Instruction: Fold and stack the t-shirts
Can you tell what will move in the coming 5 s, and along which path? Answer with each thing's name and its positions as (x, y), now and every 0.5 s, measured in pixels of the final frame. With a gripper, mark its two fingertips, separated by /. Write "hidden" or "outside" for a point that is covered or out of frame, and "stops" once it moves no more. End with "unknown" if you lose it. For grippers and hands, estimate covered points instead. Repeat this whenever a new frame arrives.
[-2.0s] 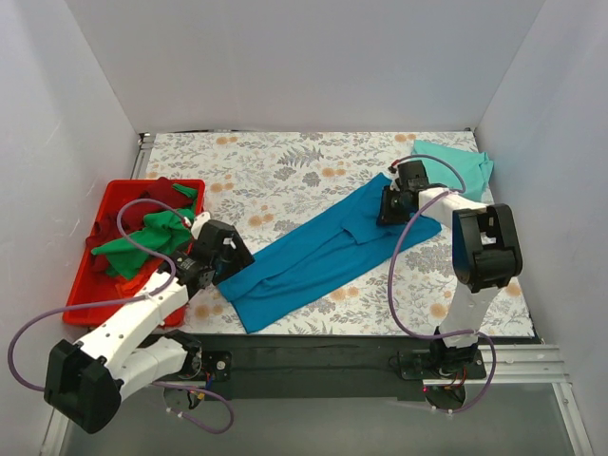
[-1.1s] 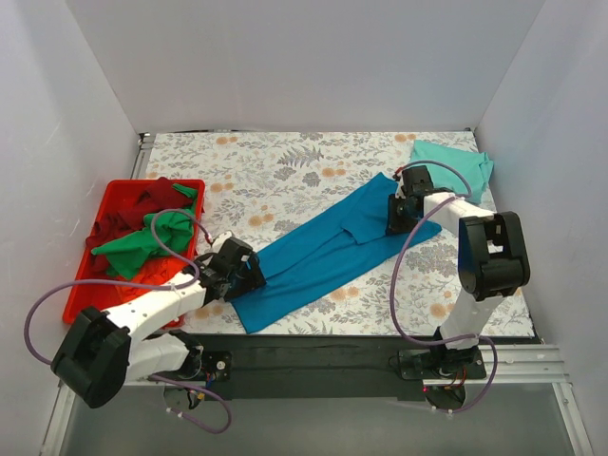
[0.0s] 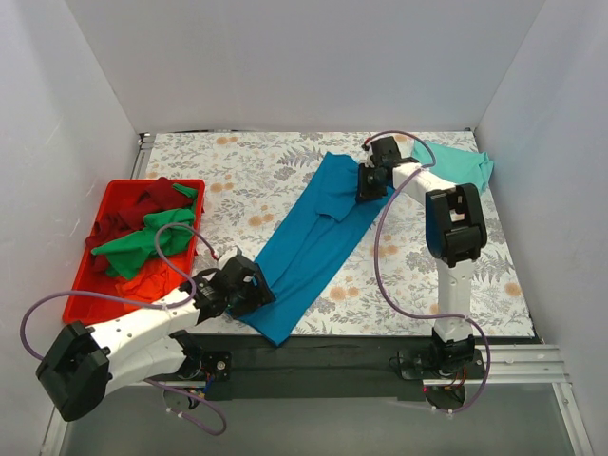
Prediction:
blue t-shirt: (316, 245) (319, 243) (324, 242) (328, 242) stops
robot's left gripper: (255, 309)/(275, 299) (274, 311)/(295, 304) (302, 318)/(324, 311) (323, 310)/(345, 303) (307, 310)/(330, 303) (269, 328)/(293, 321) (268, 329)/(292, 322) (266, 331)/(290, 324) (262, 334)/(286, 328) (263, 336)/(287, 330) (270, 335)/(288, 330)
robot's right gripper: (357, 200)/(361, 200) (350, 187)/(355, 187) (347, 182)/(352, 182) (345, 181)/(351, 181) (360, 159)/(366, 159) (362, 288)/(368, 287) (351, 318)/(358, 317) (350, 335)/(358, 334) (347, 335)/(355, 335) (356, 338)/(356, 338) (358, 338)/(358, 338)

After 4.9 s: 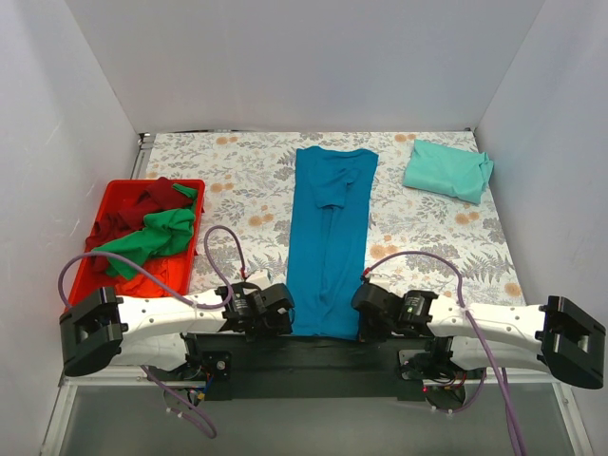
blue t-shirt: (330, 241) (330, 241) (330, 241) (330, 241) (330, 241) (330, 239) (331, 228) (332, 218) (332, 212) (332, 207) (332, 206)
robot's left gripper: (267, 336)/(289, 330) (275, 338)/(288, 335) (280, 338)/(289, 336) (274, 328)/(286, 325) (280, 328)/(288, 326) (289, 327)/(292, 326) (300, 285)/(303, 284) (300, 242)/(303, 241) (302, 217)/(304, 216) (301, 212)/(303, 211) (286, 199)/(309, 185)
robot's right gripper: (358, 338)/(358, 338) (358, 338)/(358, 338) (357, 338)/(357, 338) (357, 338)/(357, 338) (356, 338)/(356, 338) (356, 331)/(356, 331) (355, 288)/(355, 288) (359, 238)/(359, 238) (363, 220)/(363, 220) (363, 215)/(363, 215) (360, 190)/(372, 191)

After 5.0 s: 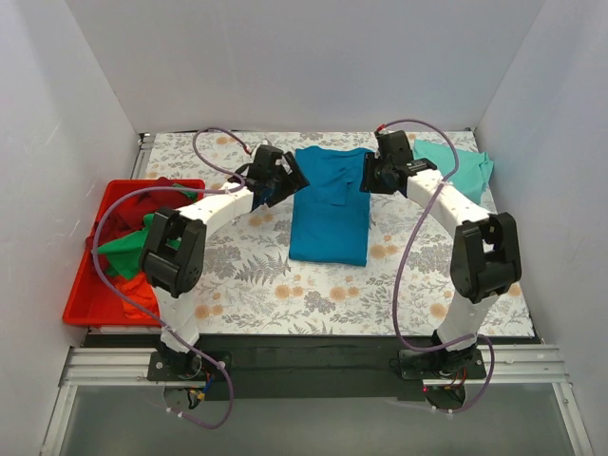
blue t-shirt: (332, 206) (332, 206) (332, 206) (332, 206) (332, 206) (332, 206) (332, 206) (333, 210) (331, 232) stops
robot's left gripper: (286, 197)/(308, 184) (273, 250)/(298, 240) (273, 257)/(298, 246) (272, 259)/(296, 250) (279, 260)/(299, 254) (287, 256)/(297, 253) (294, 256)/(297, 255) (298, 248)/(301, 247) (312, 269)/(315, 268) (308, 272)/(311, 271) (296, 241)/(298, 240)
robot's right gripper: (361, 189)/(372, 190) (359, 255)/(370, 256) (358, 257)/(368, 258) (362, 262)/(365, 262) (362, 261)/(362, 261) (361, 261)/(361, 261) (361, 260)/(361, 260) (371, 252)/(371, 252) (380, 266)/(380, 266) (383, 245)/(383, 245) (368, 217)/(368, 217)

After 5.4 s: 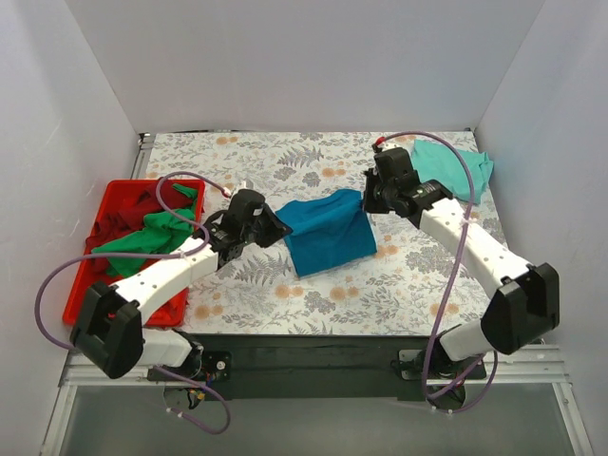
blue t-shirt: (327, 231) (326, 230) (326, 230) (326, 230) (326, 230) (325, 231) (324, 232) (326, 232) (348, 213) (375, 187) (399, 167)
robot's left gripper: (289, 230)/(291, 229) (261, 211)/(284, 192) (254, 229)/(278, 213) (268, 244)/(287, 233) (278, 245)/(291, 238) (287, 240)/(291, 238) (294, 238)/(296, 237) (297, 238)/(305, 234) (271, 230)/(293, 221) (251, 229)/(274, 222) (247, 231)/(269, 223)
robot's right gripper: (363, 204)/(363, 204) (341, 172)/(364, 172) (363, 198)/(383, 197) (362, 216)/(378, 217) (359, 228)/(374, 229) (352, 220)/(367, 220) (323, 226)/(337, 223) (324, 228)/(324, 228) (352, 205)/(353, 205) (381, 166)/(382, 166) (407, 149)/(408, 148)

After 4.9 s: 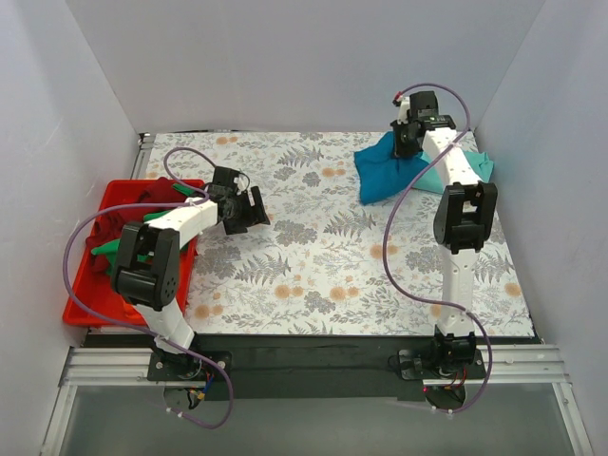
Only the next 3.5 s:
blue t-shirt: (390, 170) (422, 159) (435, 153) (442, 153) (447, 164) (449, 171) stops
robot's left gripper: (247, 230)/(269, 222) (249, 233)/(270, 225) (249, 233)/(271, 225) (250, 235)/(272, 227) (250, 235)/(272, 227) (245, 230)/(268, 223) (237, 225)/(261, 220) (228, 226)/(253, 222)
robot's right gripper: (396, 156)/(397, 156) (427, 144)/(428, 144) (443, 139)/(444, 139) (451, 138)/(452, 138) (458, 145)/(488, 150) (457, 157)/(488, 165) (387, 225)/(417, 224) (377, 248)/(405, 245)

